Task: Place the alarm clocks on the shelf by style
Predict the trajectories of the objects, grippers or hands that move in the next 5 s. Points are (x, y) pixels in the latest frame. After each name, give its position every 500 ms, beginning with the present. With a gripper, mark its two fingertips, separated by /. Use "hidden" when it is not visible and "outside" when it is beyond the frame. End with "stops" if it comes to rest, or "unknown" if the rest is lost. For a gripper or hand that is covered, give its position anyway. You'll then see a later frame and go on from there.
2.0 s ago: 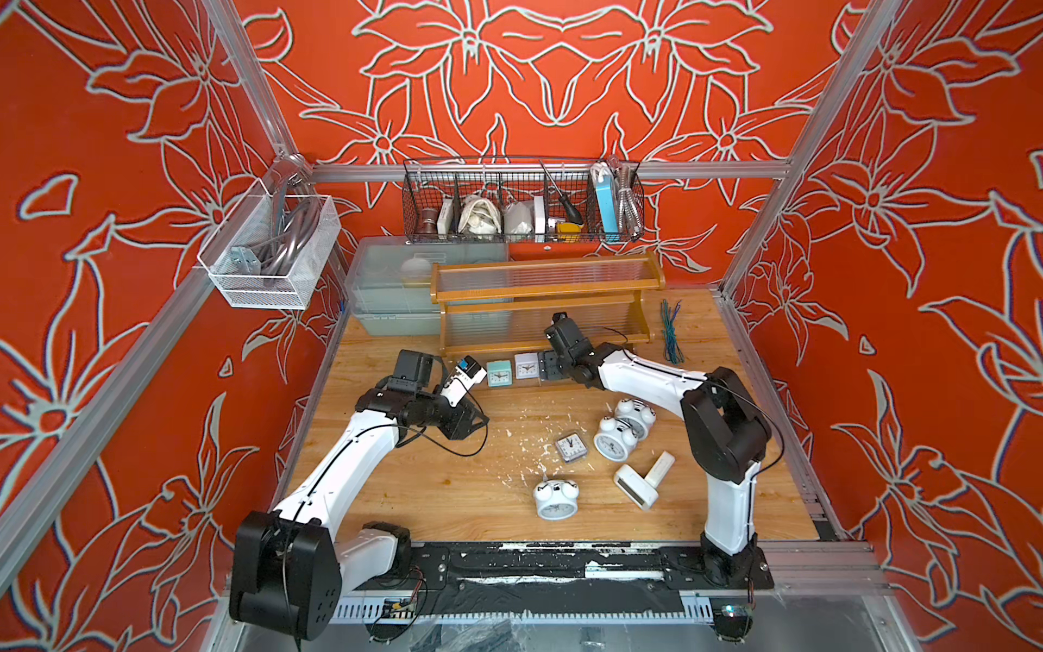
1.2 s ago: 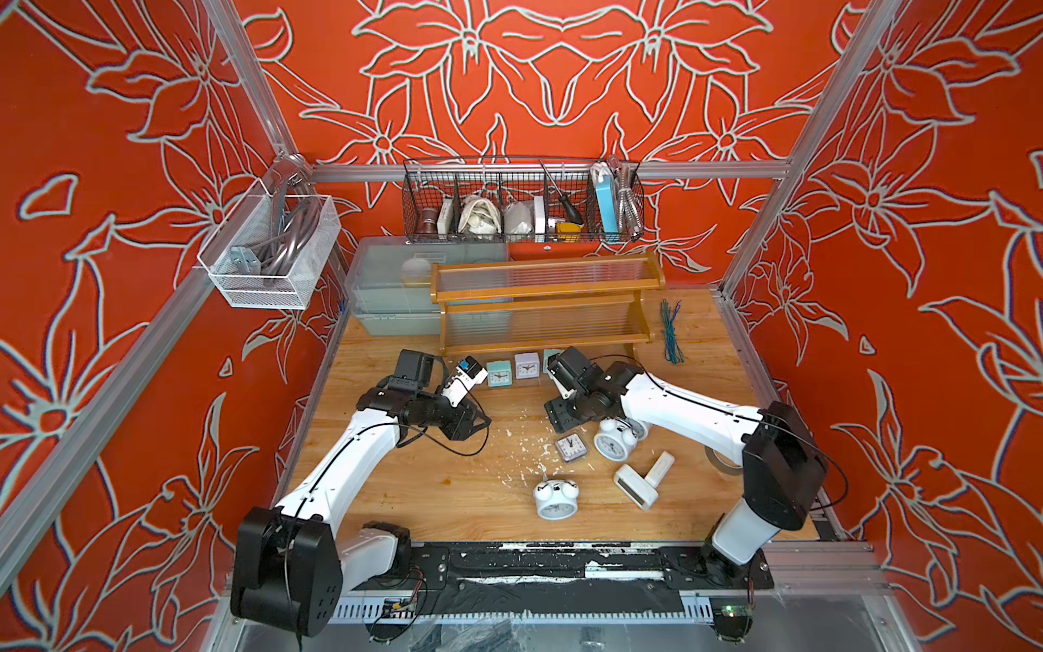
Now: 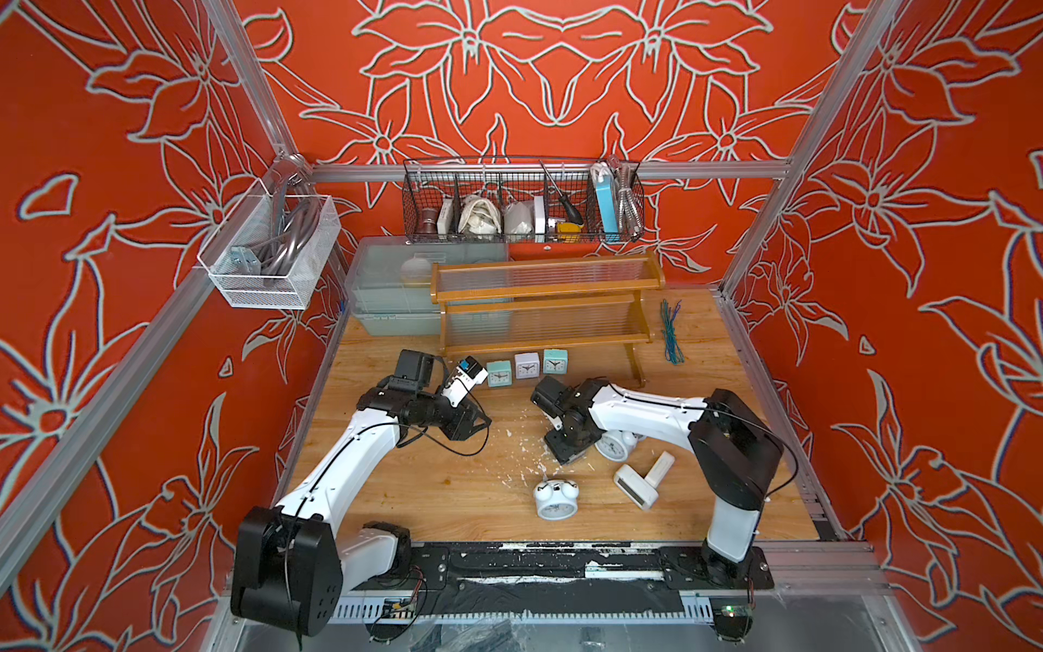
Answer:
small grey square alarm clock: (570, 447) (557, 432) (528, 424) (514, 424) (512, 424) (512, 424) (509, 432) (508, 436) stops
robot's left gripper: (476, 409)/(489, 422) (477, 406)/(491, 420) (490, 403)/(506, 412) (501, 416)/(517, 424) (504, 418)/(514, 422) (506, 417)/(513, 422) (499, 426)/(507, 433) (498, 429)/(505, 439) (497, 429)/(507, 443) (489, 412)/(501, 428) (468, 399)/(483, 410)
robot's right gripper: (558, 455)/(579, 440) (546, 429)/(568, 415) (519, 428)/(538, 410) (504, 430)/(523, 409) (505, 428)/(524, 408) (505, 428)/(527, 406) (521, 440)/(552, 411) (535, 440)/(567, 414) (536, 437)/(568, 412) (528, 428)/(557, 407) (506, 435)/(537, 417)

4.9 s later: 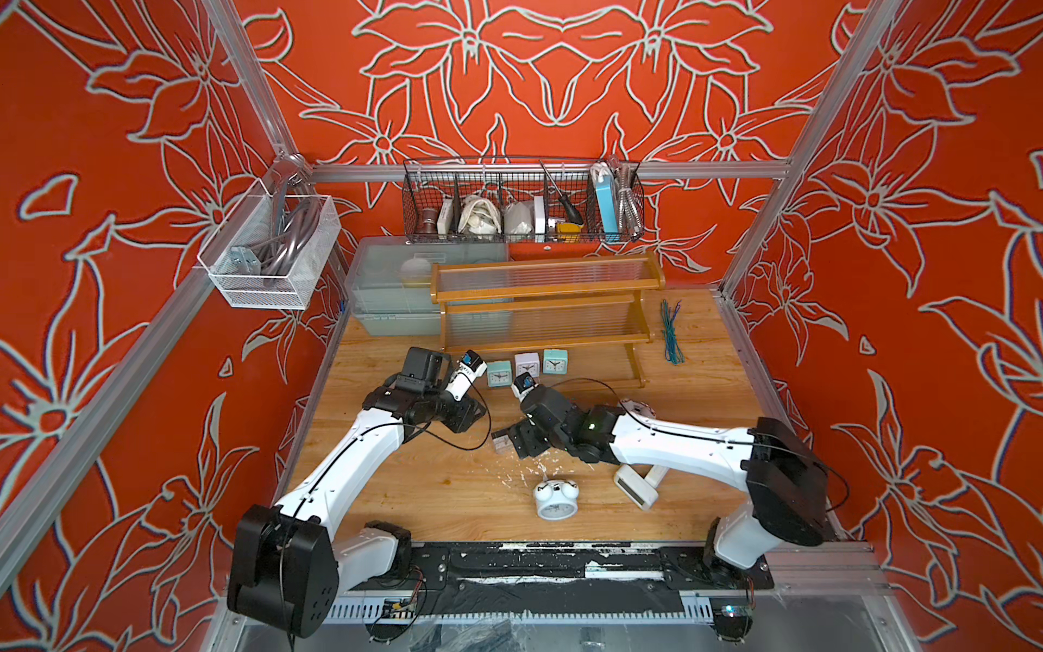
small grey square alarm clock: (507, 443) (505, 445) (504, 446) (518, 434) (541, 414) (564, 393) (583, 378) (583, 372) (582, 366) stops
robot's right gripper: (509, 434)/(540, 416) (494, 447)/(525, 427) (491, 447)/(520, 430) (494, 445)/(518, 430) (507, 419)/(530, 405) (556, 389)/(581, 380) (577, 376)/(601, 371) (577, 371)/(601, 367) (574, 363)/(598, 359) stops

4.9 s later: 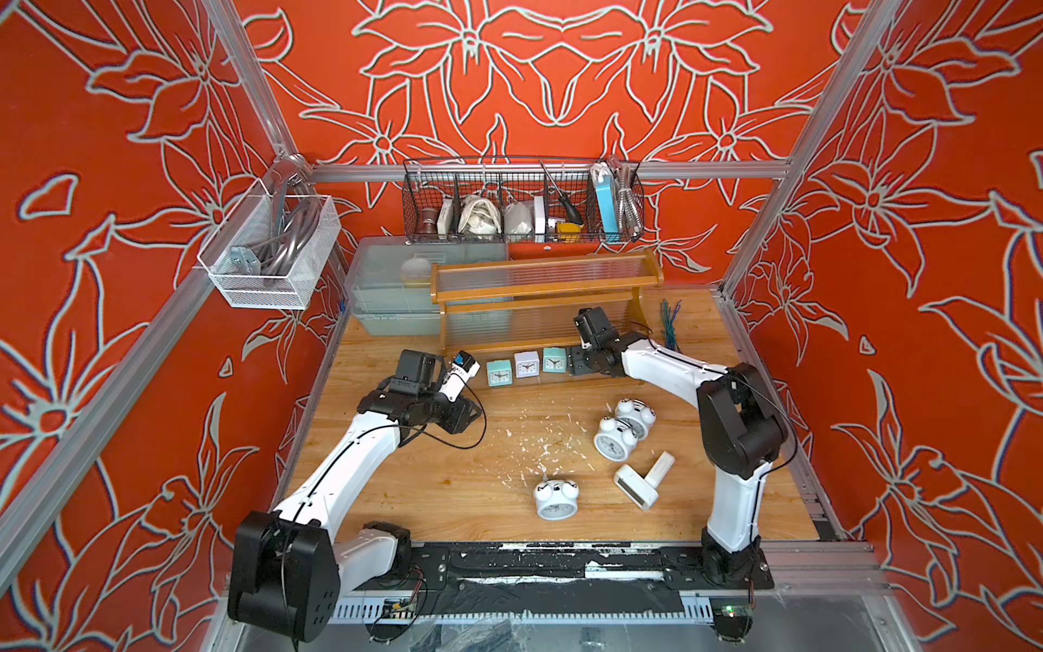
white twin-bell alarm clock: (556, 499) (556, 499) (556, 499) (556, 499) (556, 499) (556, 499) (554, 497) (546, 486) (533, 463) (531, 452) (531, 453)
robot's left gripper: (464, 402)/(480, 412) (468, 405)/(483, 416) (500, 428)/(511, 447) (527, 469)/(532, 493) (539, 474)/(546, 508) (543, 474)/(550, 509) (544, 483)/(548, 508) (531, 469)/(535, 490) (517, 450)/(521, 471) stops
robot's right gripper: (572, 361)/(599, 357) (571, 363)/(603, 358) (583, 377)/(614, 371) (597, 401)/(628, 394) (611, 414)/(643, 407) (611, 415)/(644, 408) (610, 416)/(642, 409) (602, 415)/(629, 405) (573, 422)/(589, 404) (555, 460)/(561, 426) (540, 460)/(545, 427)

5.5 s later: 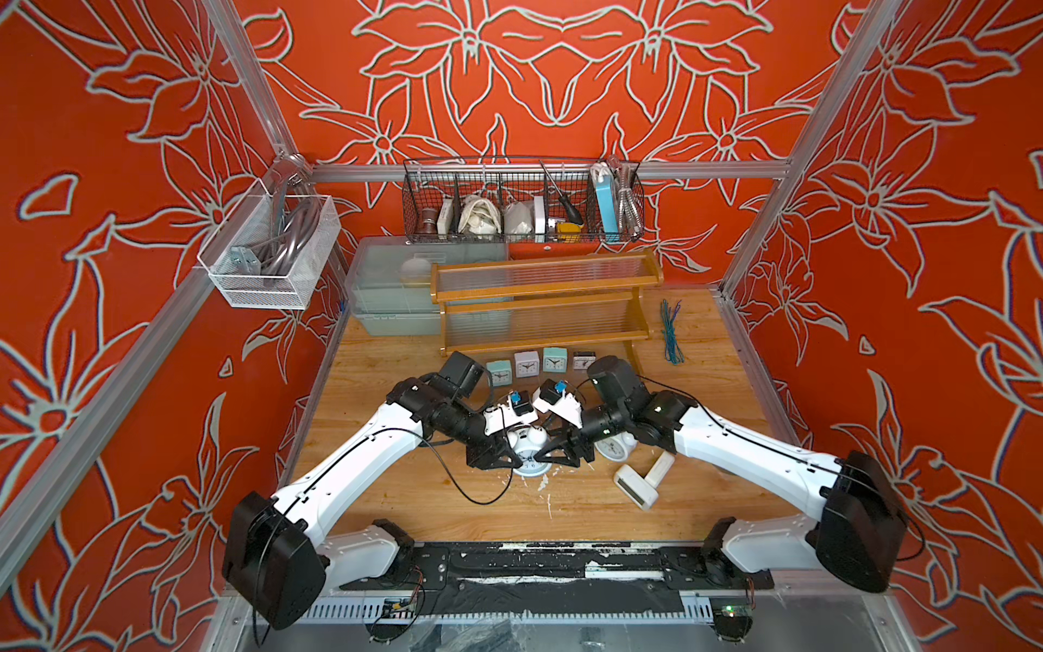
white twin-bell alarm clock: (530, 453) (528, 425) (524, 378) (510, 341) (494, 324) (489, 321) stops
robot's left gripper: (517, 444)/(520, 464) (513, 433)/(518, 461) (478, 394)/(493, 415) (457, 389)/(476, 404) stops
robot's right gripper: (535, 459)/(536, 436) (540, 443)/(541, 425) (541, 387)/(546, 372) (512, 341)/(519, 328) (498, 327)/(505, 315) (493, 325)/(499, 312) (491, 323)/(497, 309) (491, 326)/(498, 311) (492, 332)/(502, 311) (495, 330)/(505, 310) (499, 327)/(510, 309)

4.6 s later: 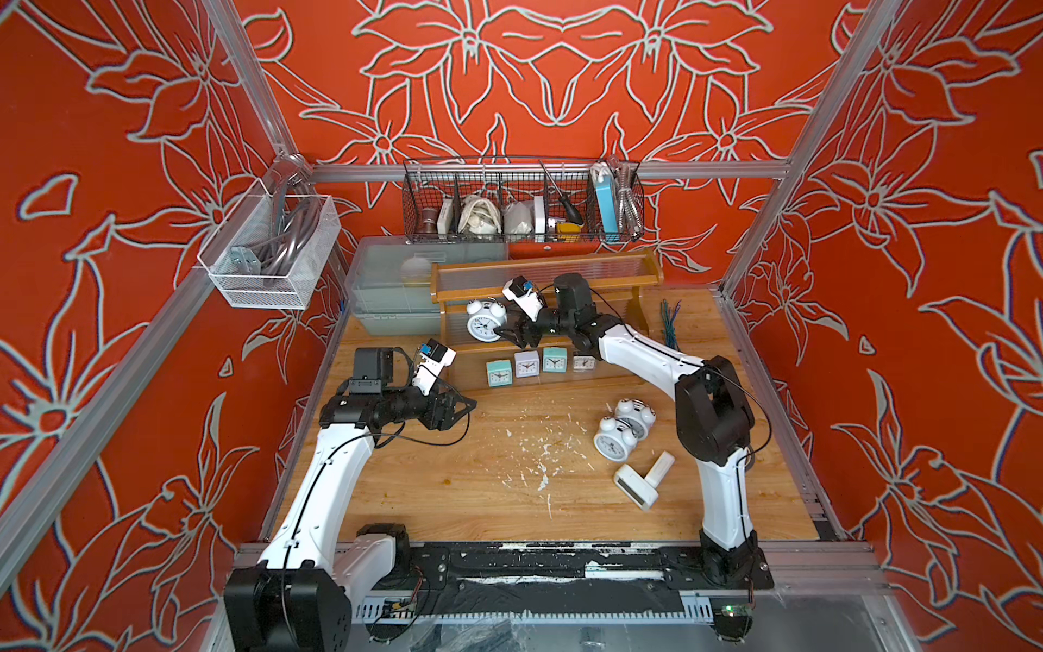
white twin-bell alarm clock: (614, 440) (614, 440) (614, 440) (614, 440) (614, 440) (614, 440) (614, 440) (611, 440) (603, 434) (584, 430) (556, 437)
robot's left gripper: (456, 390)/(475, 404) (457, 390)/(475, 404) (460, 392)/(478, 408) (473, 401)/(488, 420) (475, 405)/(490, 424) (475, 406)/(490, 424) (475, 407)/(490, 425) (475, 407)/(490, 426) (476, 408)/(491, 426) (492, 408)/(505, 431) (510, 426)/(519, 450)
robot's right gripper: (496, 329)/(506, 310) (499, 327)/(510, 309) (509, 343)/(523, 323) (544, 372)/(563, 357) (599, 411)/(626, 397) (613, 444)/(642, 428) (608, 448)/(637, 433) (605, 446)/(628, 434) (604, 445)/(620, 434) (580, 431)/(592, 419) (551, 440)/(555, 427)

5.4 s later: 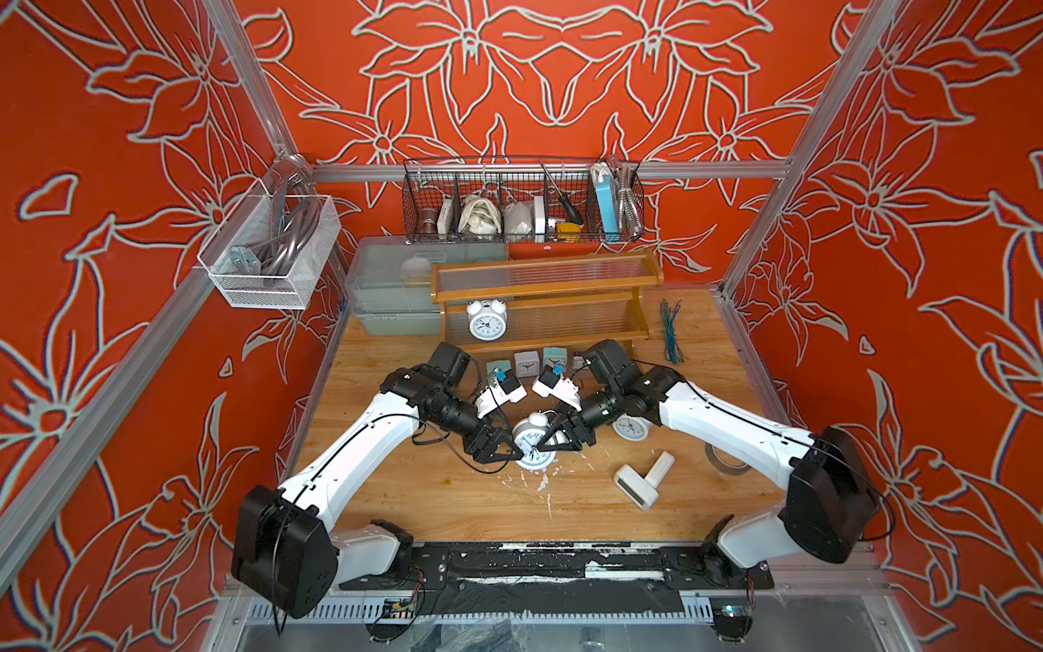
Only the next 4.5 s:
white twin-bell alarm clock: (535, 442) (529, 446) (527, 445) (522, 428) (517, 411) (516, 408) (515, 407) (515, 407) (529, 401) (545, 376)
robot's left gripper: (513, 433)/(521, 456) (515, 438)/(520, 455) (515, 441)/(520, 455) (505, 419)/(511, 429) (502, 411)/(508, 418) (502, 408)/(507, 415) (500, 406)/(505, 413) (500, 407)/(505, 414) (497, 405)/(504, 416) (488, 402)/(498, 415)
robot's right gripper: (538, 447)/(540, 435) (534, 451)/(533, 439) (531, 451)/(531, 435) (531, 424)/(541, 410) (527, 405)/(537, 399) (525, 406)/(532, 400) (523, 411)/(529, 406) (524, 413)/(528, 408) (537, 411)/(542, 403) (556, 381)/(561, 367)

